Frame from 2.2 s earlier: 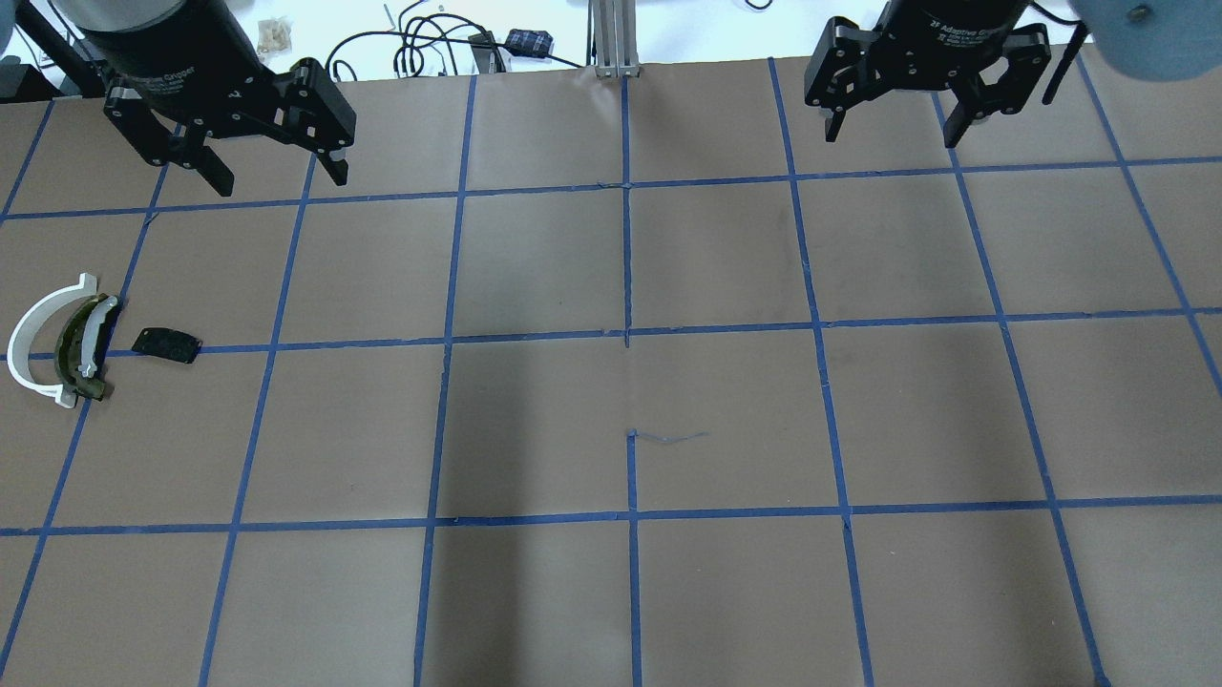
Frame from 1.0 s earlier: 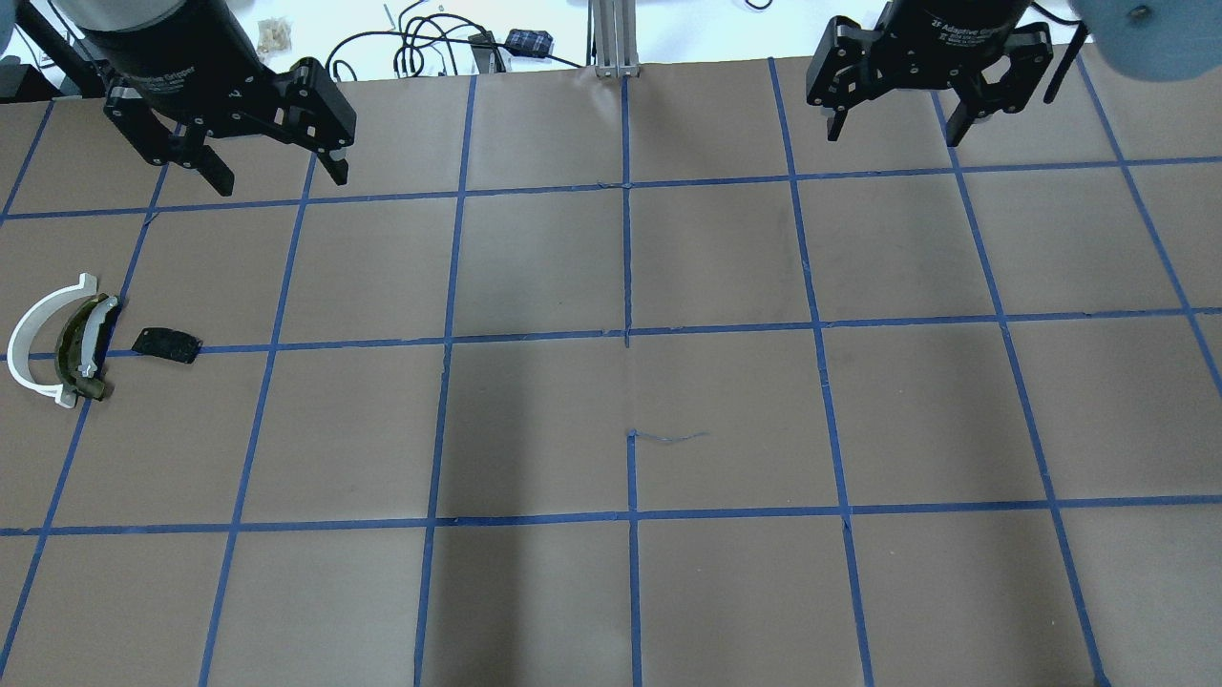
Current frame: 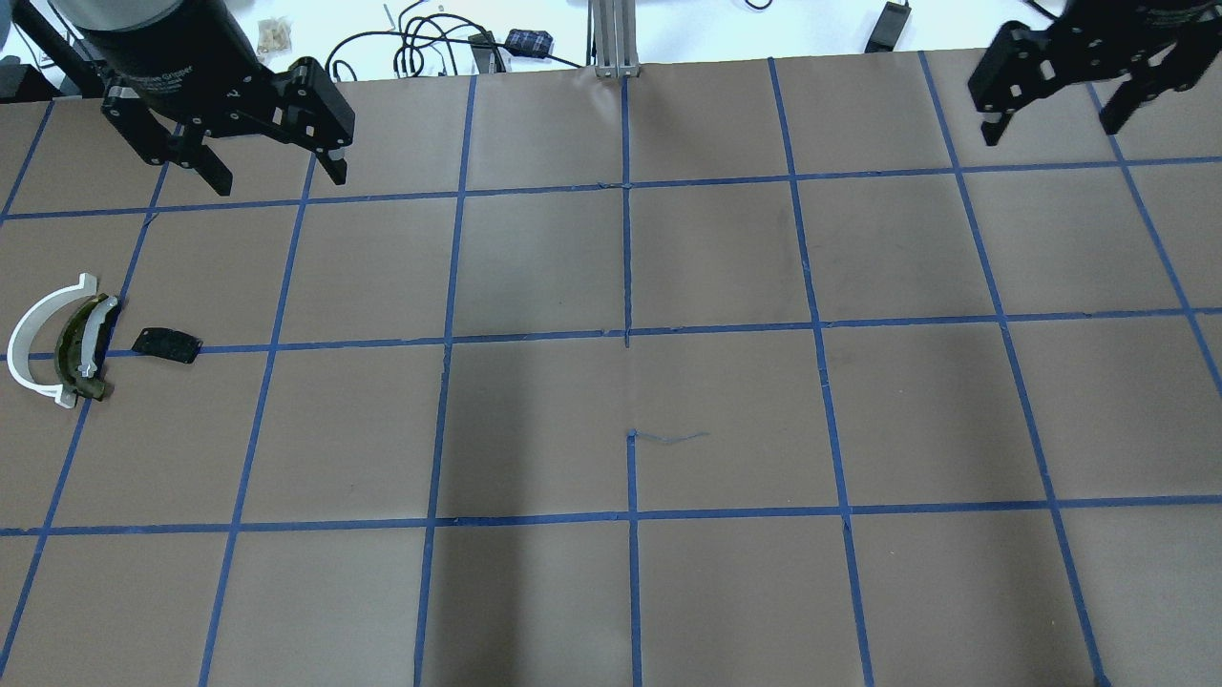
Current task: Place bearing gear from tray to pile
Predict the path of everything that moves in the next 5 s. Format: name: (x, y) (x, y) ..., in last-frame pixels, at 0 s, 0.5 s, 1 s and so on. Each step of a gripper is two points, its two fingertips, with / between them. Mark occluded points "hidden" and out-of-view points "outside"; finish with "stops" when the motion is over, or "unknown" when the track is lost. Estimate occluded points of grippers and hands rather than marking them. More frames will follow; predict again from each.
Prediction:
robot's right gripper: (994, 134)/(1107, 122) outside outside outside outside outside outside outside outside outside outside

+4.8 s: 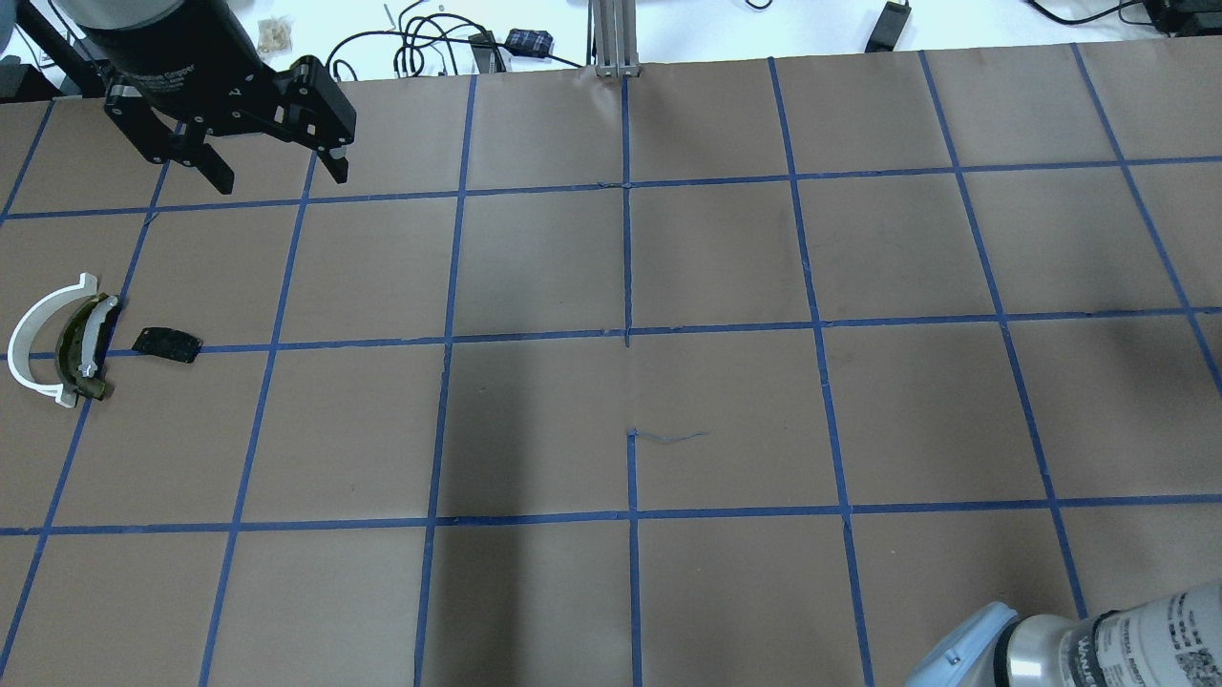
small black bearing gear: hidden hidden (953, 256) (811, 274) (670, 302) hidden (636, 342) (636, 342) (636, 342) (636, 342) hidden
robot's left gripper: (235, 186)/(339, 176) (234, 186)/(339, 175) (234, 186)/(339, 175) (233, 185)/(338, 174) (232, 186)/(337, 176) (219, 201)/(327, 191) (244, 240)/(344, 229) (353, 258)/(438, 239) (525, 283)/(600, 274) (605, 308)/(673, 314) (629, 331)/(693, 347)
robot's right gripper: outside outside (1079, 243)/(1105, 239) (803, 274)/(826, 276) (657, 306)/(677, 309) (633, 305)/(652, 309) (626, 277)/(697, 289) (756, 236)/(842, 238) (937, 230)/(1031, 212) (1174, 255)/outside outside

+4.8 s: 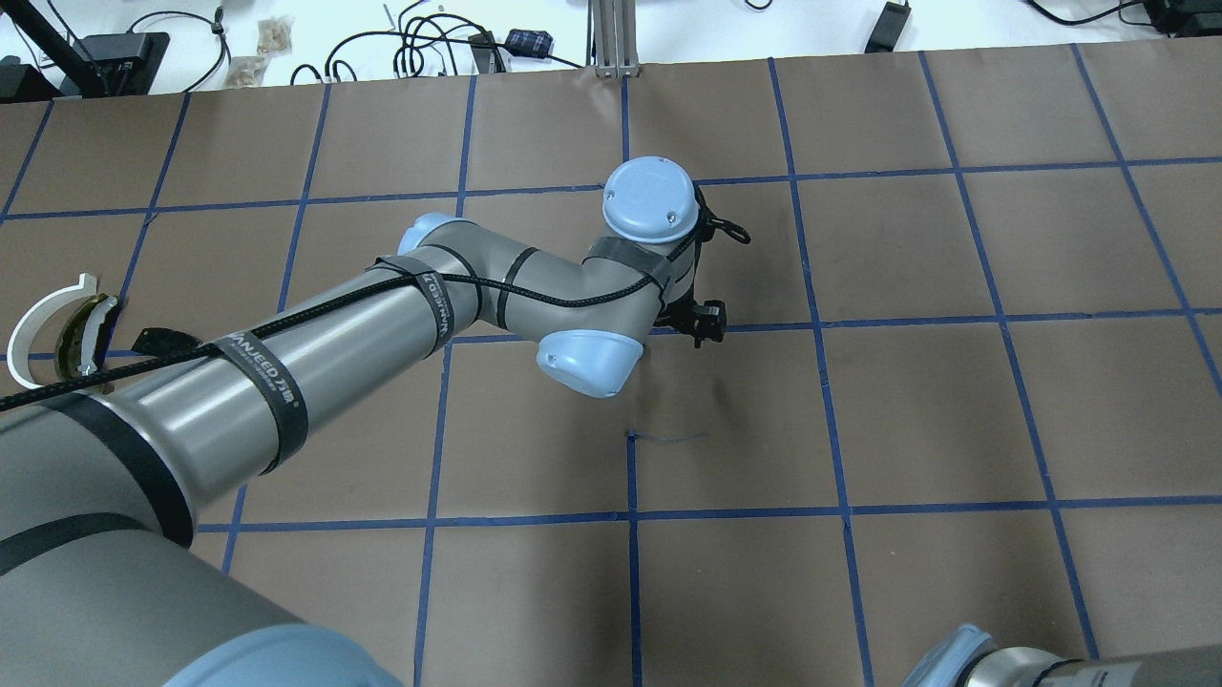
small black bearing gear: hidden hidden hidden hidden hidden (327, 276) (195, 337) (153, 394) stops
small black bearing gear: hidden hidden hidden hidden hidden hidden hidden hidden hidden (983, 275) (852, 303)
robot's left gripper: (628, 325)/(694, 337) (619, 330)/(682, 349) (612, 331)/(660, 346) (614, 328)/(624, 331) (537, 289)/(547, 292) (322, 262)/(333, 262) (169, 345)/(179, 344) (160, 390)/(174, 388) (139, 382)/(185, 375) (128, 335)/(196, 326) (203, 291)/(274, 274)
robot's right gripper: outside outside outside outside outside outside outside outside outside (1008, 274)/(1026, 260) (762, 305)/(782, 300)

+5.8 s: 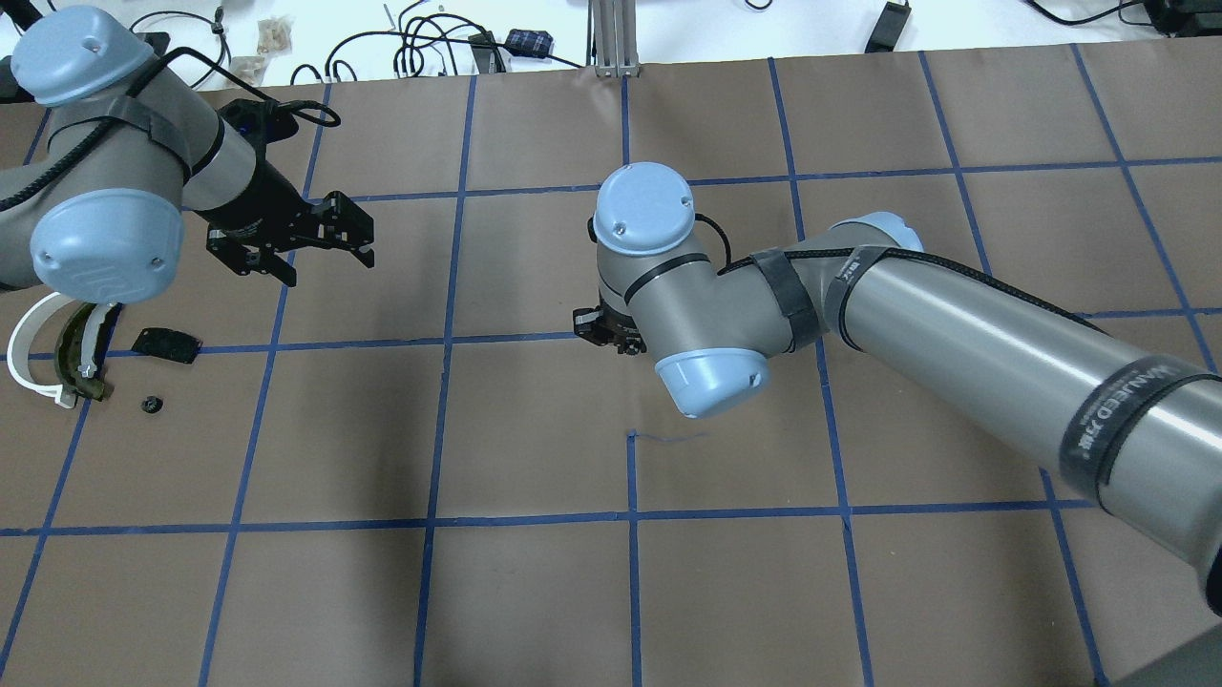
small black bearing gear: (630, 349) (630, 353) (630, 353) (630, 353) (630, 353) (630, 353) (630, 353) (618, 345) (589, 324) (527, 312) (328, 336)
robot's left gripper: (297, 279)/(369, 261) (348, 294)/(418, 272) (432, 319)/(502, 296) (530, 349)/(599, 331) (591, 343)/(656, 324) (603, 355)/(658, 340) (611, 365)/(648, 355) (615, 366)/(648, 357) (620, 353)/(640, 348) (521, 305)/(544, 303) (283, 295)/(306, 297)
robot's right gripper: (630, 349)/(649, 348) (613, 334)/(675, 330) (705, 284)/(787, 282) (732, 213)/(832, 206) (741, 199)/(842, 184) (782, 184)/(885, 174) (819, 160)/(923, 154) (836, 172)/(938, 160) (834, 183)/(936, 172) stops

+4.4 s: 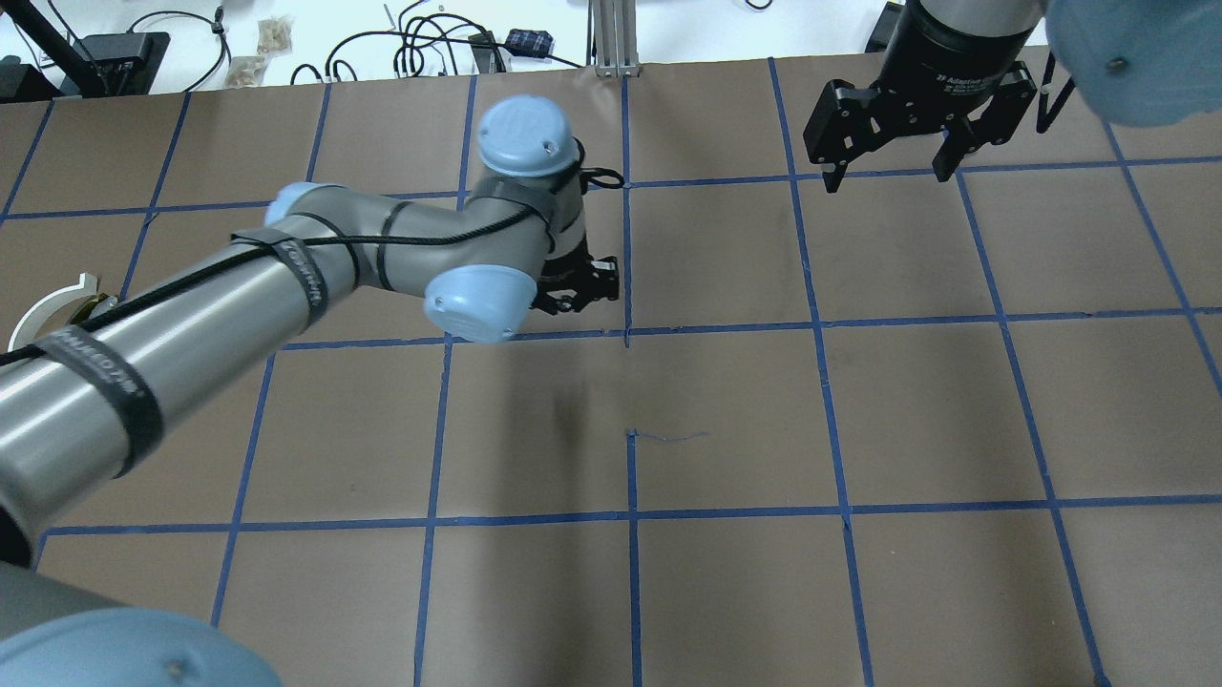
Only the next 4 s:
small black bearing gear: (565, 307) (367, 331) (179, 355) (146, 377) (176, 391) (176, 400) stops
robot's left gripper: (556, 315)/(579, 312) (323, 289)/(346, 290) (156, 346)/(178, 348) (139, 384)/(158, 386) (160, 395)/(179, 397) (163, 398)/(183, 399) (134, 372)/(192, 378) (183, 258)/(263, 256) (292, 214)/(386, 207)

